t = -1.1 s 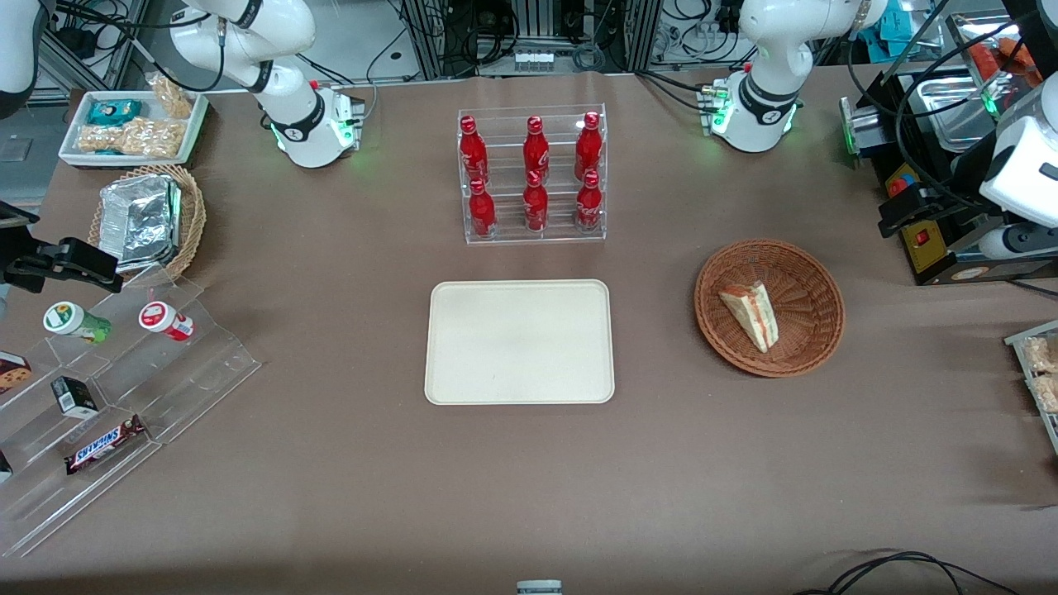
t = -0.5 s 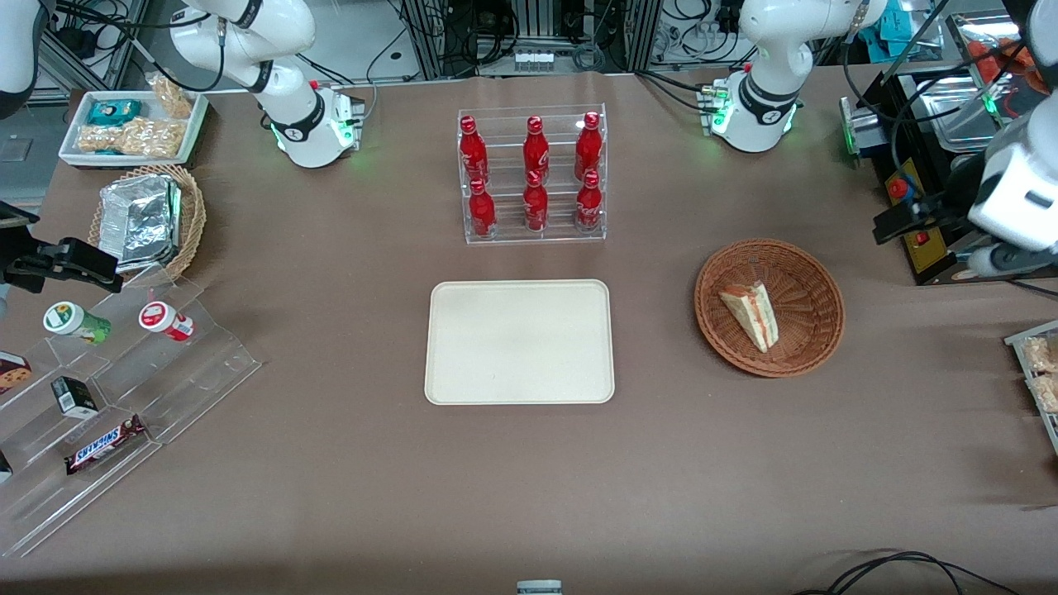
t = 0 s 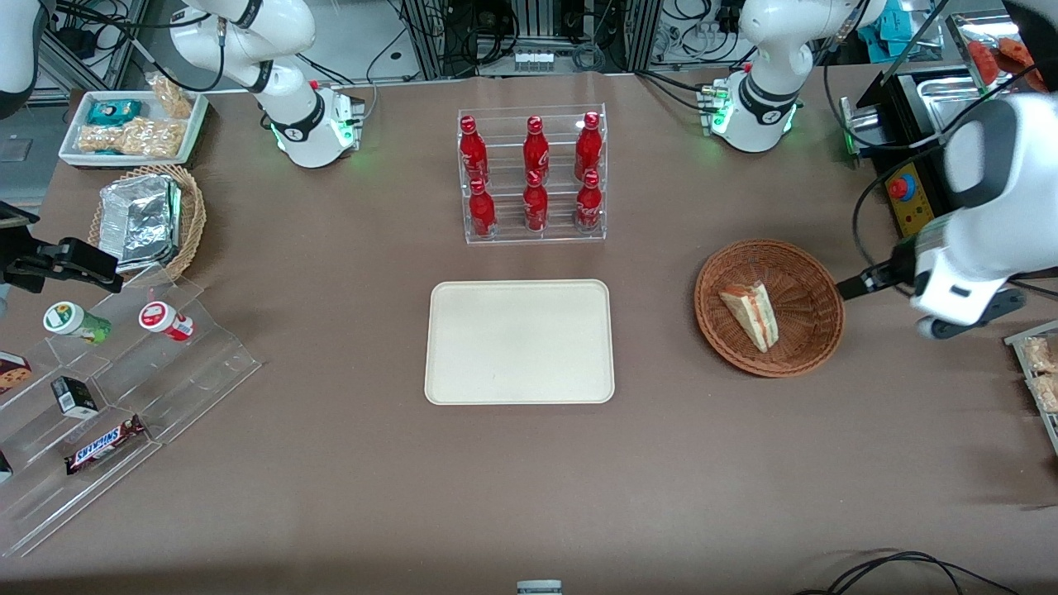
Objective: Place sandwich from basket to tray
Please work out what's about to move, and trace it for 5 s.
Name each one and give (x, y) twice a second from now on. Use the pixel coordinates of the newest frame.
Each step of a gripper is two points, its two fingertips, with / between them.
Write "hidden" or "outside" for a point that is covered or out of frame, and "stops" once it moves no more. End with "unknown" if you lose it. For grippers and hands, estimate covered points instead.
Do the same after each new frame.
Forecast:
wrapped triangular sandwich: (751, 314) (751, 314) (751, 314) (751, 314) (751, 315) (713, 319) (604, 329) (547, 335) stops
gripper: (842, 290)/(891, 269) (773, 318)/(806, 290) (747, 315)/(779, 287) (732, 314)/(763, 288) (745, 304)/(757, 294) (713, 298)/(721, 294) (598, 302)/(605, 300) (529, 312)/(549, 310) (514, 316)/(540, 314) (539, 327)/(584, 319) (645, 312)/(700, 298)

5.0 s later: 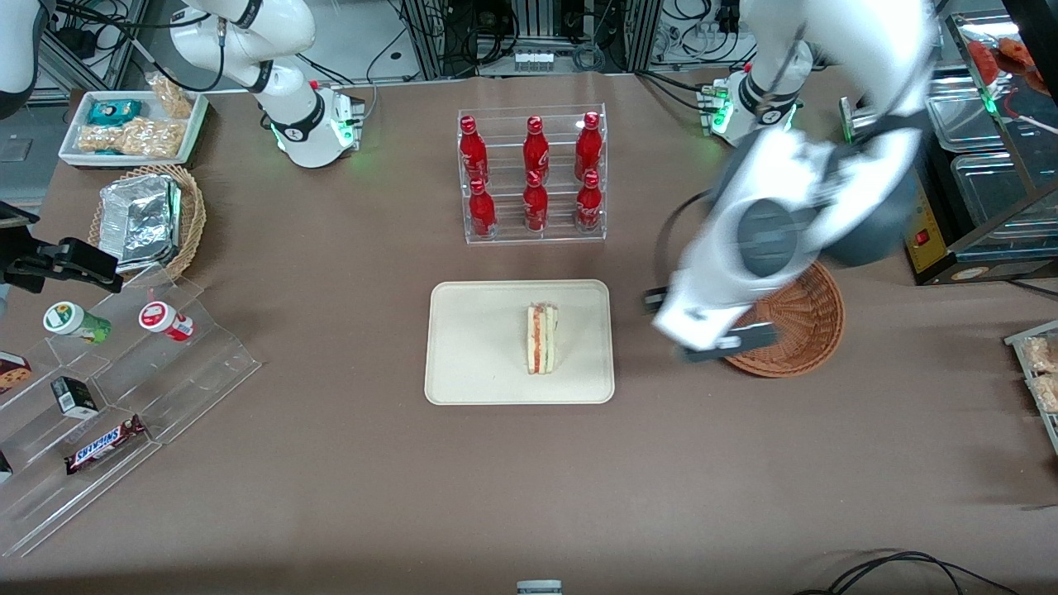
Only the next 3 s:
gripper: (659, 307)/(715, 294) (806, 250)/(869, 237) (892, 215)/(964, 205) (885, 189)/(960, 181) (900, 192)/(968, 183) (904, 208)/(971, 195) (904, 214)/(972, 200)

